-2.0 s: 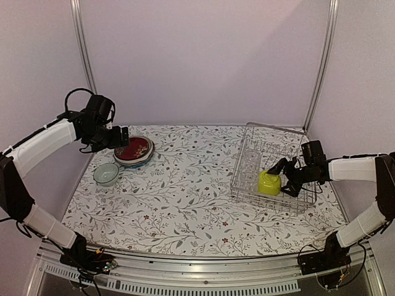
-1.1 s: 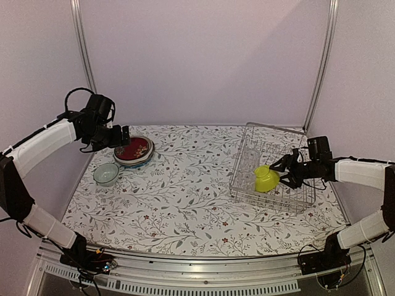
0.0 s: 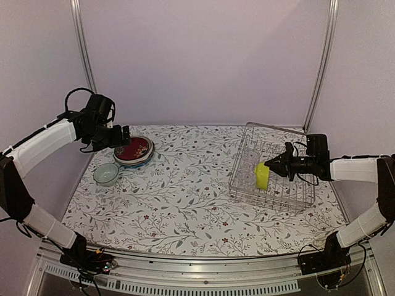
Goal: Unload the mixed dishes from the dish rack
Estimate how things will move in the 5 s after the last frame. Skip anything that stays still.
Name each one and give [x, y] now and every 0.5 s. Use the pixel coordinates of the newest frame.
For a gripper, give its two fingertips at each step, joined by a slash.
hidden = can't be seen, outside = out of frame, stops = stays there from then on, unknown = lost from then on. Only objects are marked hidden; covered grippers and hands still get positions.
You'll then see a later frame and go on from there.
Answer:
lime green bowl: [262, 176] [262, 173] [266, 153] [260, 146] [239, 161] hidden [218, 192] [217, 193] [215, 191] [209, 189] [184, 171]
robot's left gripper: [108, 145]/[131, 141] [108, 145]/[131, 141] [107, 138]/[129, 132] [115, 131]/[136, 126] [132, 126]/[150, 125] [170, 152]/[186, 166] [198, 173]/[210, 191] [200, 183]/[207, 193] [208, 187]/[209, 188] [203, 185]/[203, 185] [173, 169]/[174, 169]
robot's right gripper: [266, 163]/[266, 165] [266, 162]/[266, 162] [272, 139]/[273, 140] [259, 140]/[260, 140] [230, 185]/[230, 184] [219, 209]/[219, 208] [217, 215]/[217, 215] [216, 217]/[216, 216] [213, 215]/[213, 212] [216, 222]/[217, 189] [216, 204]/[225, 165]

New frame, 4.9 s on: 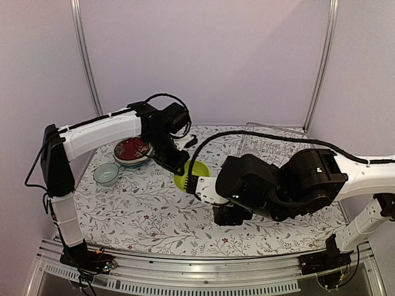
lime green bowl: [191, 176] [137, 147] [110, 157] [104, 164] [106, 168] stops
robot's left gripper: [181, 174]/[182, 174] [126, 145]/[127, 145] [95, 166]/[96, 166] [94, 173]/[95, 173] [98, 177]/[98, 176] [97, 178]/[99, 177] [91, 179]/[102, 170] [85, 159]/[104, 144] [94, 146]/[114, 135] [98, 147]/[119, 137] [99, 146]/[120, 136]
robot's right gripper: [215, 206]/[223, 168] [226, 184]/[244, 150] [232, 177]/[253, 149] [232, 172]/[255, 148] [235, 169]/[258, 147] [236, 168]/[259, 146] [236, 168]/[259, 146] [245, 157]/[269, 143] [242, 166]/[264, 161] [235, 178]/[256, 173] [239, 182]/[254, 178]

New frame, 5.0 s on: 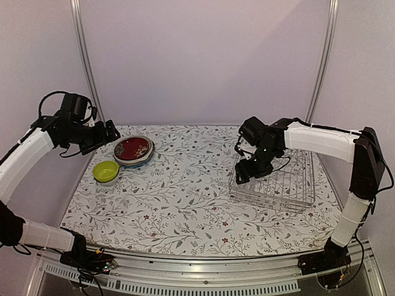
clear plastic cup: [246, 179] [245, 172] [239, 142] [227, 116] [218, 114] [214, 114] [209, 119] [168, 134] [148, 159] [141, 168] [141, 175]
robot's left gripper: [99, 146]/[120, 136] [104, 142]/[124, 132] [125, 122]/[136, 113] [176, 122]/[176, 117] [204, 122]/[202, 120] [206, 112]/[206, 112] [203, 118]/[203, 118] [172, 135]/[173, 135] [153, 159]/[153, 159] [147, 172]/[147, 172] [147, 179]/[147, 179]
robot's right gripper: [239, 182]/[254, 178] [243, 175]/[258, 170] [240, 135]/[254, 132] [234, 110]/[242, 110] [227, 110]/[232, 111] [224, 107]/[227, 109] [235, 105]/[242, 108] [245, 113]/[258, 115] [245, 121]/[258, 121] [244, 126]/[258, 125] [243, 127]/[257, 126]

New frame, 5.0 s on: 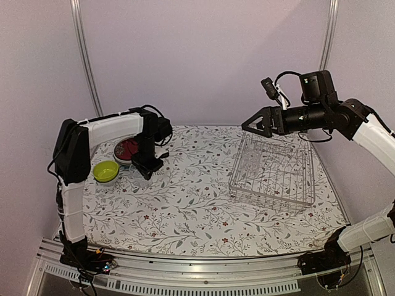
robot's left gripper: [147, 179]/[147, 179] [143, 178]/[151, 183] [134, 161]/[152, 173] [121, 135]/[143, 145] [111, 123]/[135, 126] [125, 132]/[147, 134] [135, 140]/[155, 140] [130, 137]/[151, 137] [130, 134]/[150, 134] stops
robot's right gripper: [243, 127]/[257, 126] [243, 127]/[257, 126] [242, 128]/[257, 128] [246, 133]/[263, 131] [252, 136]/[271, 133] [260, 136]/[280, 135] [267, 145]/[289, 142] [254, 150]/[275, 147] [248, 158]/[268, 153] [244, 161]/[264, 155] [244, 164]/[261, 158]

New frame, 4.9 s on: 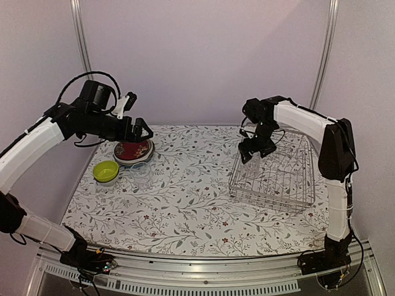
clear plastic cup: [250, 163] [250, 163] [252, 159] [255, 136] [236, 104] [212, 85] [194, 88] [190, 91] [176, 98] [162, 123] [157, 153]
robot's left gripper: [132, 134]/[152, 135] [133, 134]/[153, 134] [134, 134]/[154, 134] [138, 126]/[155, 125] [151, 106]/[155, 101] [165, 91]/[160, 87] [179, 88]/[175, 86] [179, 87]/[179, 86] [174, 96]/[174, 96] [164, 124]/[164, 124] [163, 154]/[163, 154]
robot's right gripper: [244, 163]/[262, 157] [245, 164]/[260, 159] [248, 162]/[262, 156] [253, 137]/[268, 134] [238, 98]/[248, 99] [218, 80]/[222, 83] [200, 86]/[203, 90] [196, 89]/[197, 92] [212, 90]/[217, 94] [230, 102]/[237, 104] [238, 114]/[247, 113]

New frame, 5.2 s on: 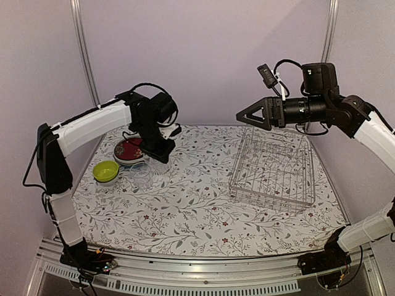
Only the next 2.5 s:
clear plastic cup: [157, 162] [160, 168] [161, 172] stops
robot's left gripper: [165, 162]/[166, 162] [168, 170]/[168, 170] [169, 177]/[169, 177] [167, 178]/[172, 182] [164, 164]/[179, 176] [152, 131]/[174, 145]

